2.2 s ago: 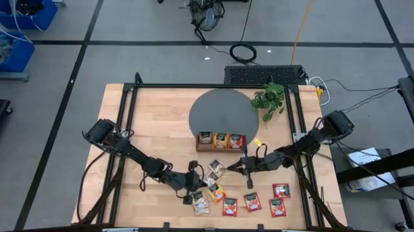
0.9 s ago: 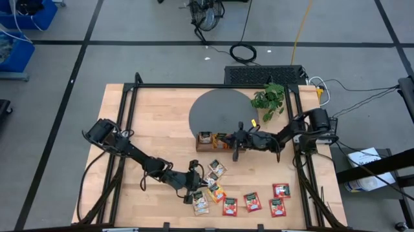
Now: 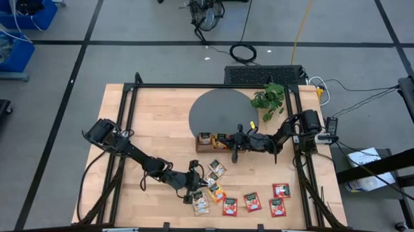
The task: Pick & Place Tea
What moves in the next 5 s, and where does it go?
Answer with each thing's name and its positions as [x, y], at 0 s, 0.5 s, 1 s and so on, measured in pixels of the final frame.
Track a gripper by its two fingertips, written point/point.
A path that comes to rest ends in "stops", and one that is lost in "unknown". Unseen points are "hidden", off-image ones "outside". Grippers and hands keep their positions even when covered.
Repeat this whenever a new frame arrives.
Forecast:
robot's left gripper: [209, 185]/[208, 186] [209, 185]/[208, 186] [208, 186]/[208, 187] [207, 189]/[207, 190] [207, 188]/[207, 190] [207, 176]/[207, 178] [205, 175]/[205, 177] [206, 172]/[206, 174] [206, 172]/[207, 174] [206, 172]/[206, 174] [200, 165]/[204, 171]
robot's right gripper: [219, 141]/[219, 141] [219, 142]/[220, 138] [225, 168]/[224, 165] [236, 194]/[236, 194] [232, 187]/[232, 187] [231, 188]/[231, 188] [220, 174]/[220, 174] [218, 174]/[218, 174] [219, 172]/[219, 172] stops

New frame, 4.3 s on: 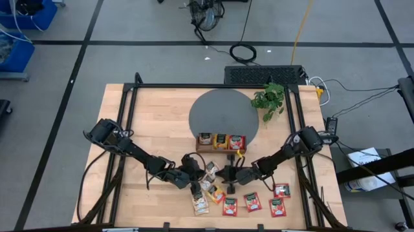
silver tea packet: [212, 169] [210, 170] [208, 171] [206, 172] [206, 174] [206, 177] [206, 179] [206, 180] [214, 177] stops
silver tea packet: [206, 182] [205, 184] [203, 185] [202, 186] stops
robot's left gripper: [206, 172]/[207, 174] [200, 168]/[202, 172] [200, 165]/[205, 173] [199, 171]/[202, 177] [203, 172]/[205, 176] [205, 177]/[205, 177] [204, 179]/[204, 179] [205, 180]/[205, 180] [212, 179]/[212, 179] [213, 179]/[213, 179] [211, 178]/[211, 183]

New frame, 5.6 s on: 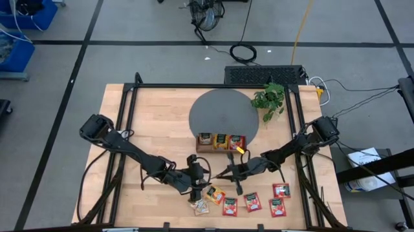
silver tea packet: [211, 179] [210, 178] [210, 176] [209, 166] [209, 152] [208, 137] [207, 139] stops
robot's left gripper: [211, 173]/[212, 184] [212, 177]/[213, 179] [211, 177]/[211, 178] [203, 158]/[203, 158] [202, 144]/[202, 145] [203, 143]/[203, 143] [201, 139]/[202, 140] [199, 131]/[200, 137] [199, 151]/[201, 157] [201, 195]/[201, 195] [209, 195]/[208, 196]
robot's right gripper: [215, 176]/[215, 176] [214, 175]/[214, 175] [215, 178]/[215, 176] [219, 183]/[218, 178] [226, 193]/[225, 192] stops

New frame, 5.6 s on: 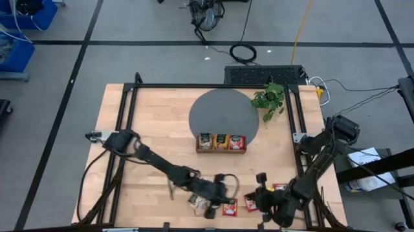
red tea packet: [252, 202] [252, 202] [252, 200] [252, 199] [251, 199] [249, 198] [247, 198] [245, 198] [243, 198] stops
robot's left gripper: [230, 203]/[230, 204] [244, 198]/[244, 199] [244, 196]/[244, 198] [245, 194]/[245, 201] [244, 191]/[245, 198] [243, 191]/[243, 198] [237, 190]/[239, 197] [236, 194]/[238, 200] [236, 193]/[239, 200] [238, 193]/[239, 195] [240, 197]/[240, 197]
robot's right gripper: [246, 197]/[246, 197] [255, 212]/[255, 212] [254, 209]/[254, 209] [254, 207]/[254, 207] [253, 206]/[253, 206] [254, 199]/[254, 199] [255, 199]/[255, 199] [253, 198]/[253, 198] [250, 196]/[250, 196] stops

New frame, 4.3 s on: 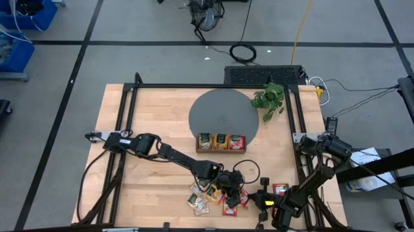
red tea packet: [242, 197] [243, 199] [234, 201] [232, 197] [232, 193] [232, 191] [233, 189] [239, 191] [241, 195] stops
robot's left gripper: [237, 193]/[239, 198] [241, 196]/[241, 196] [232, 199]/[232, 199] [231, 193]/[231, 193] [231, 195]/[231, 195] [231, 194]/[231, 194] [230, 187]/[229, 193] [227, 190]/[227, 201] [236, 186]/[237, 197] [240, 192]/[240, 195] [238, 192]/[238, 192]
robot's right gripper: [249, 194]/[249, 194] [249, 195]/[249, 195] [250, 195]/[250, 195] [239, 197]/[239, 194] [233, 197]/[233, 187] [230, 193]/[230, 191] [232, 190]/[232, 190] [237, 189]/[237, 189] [240, 196]/[240, 196] [240, 195]/[240, 195] [245, 198]/[244, 192]

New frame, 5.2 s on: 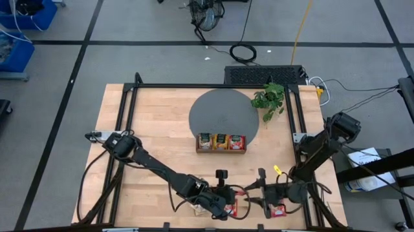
red tea packet: [241, 193] [241, 193] [240, 193] [239, 193] [240, 192] [238, 185] [234, 168] [239, 142] stops
robot's left gripper: [238, 192]/[238, 192] [238, 192]/[238, 192] [236, 191]/[236, 195] [219, 184]/[219, 194] [180, 179]/[181, 180] [189, 182]/[189, 182] [191, 179]/[191, 180] [191, 179]/[191, 180] [191, 178]/[191, 178] stops
robot's right gripper: [243, 199]/[242, 190] [239, 196]/[239, 196] [238, 192]/[238, 192] [239, 192]/[239, 192] [239, 192]/[239, 192] [237, 187]/[237, 187] [233, 168]/[233, 168] [236, 141]/[236, 141] [235, 141]/[235, 141] [234, 142]/[234, 141] [232, 139]/[233, 133]

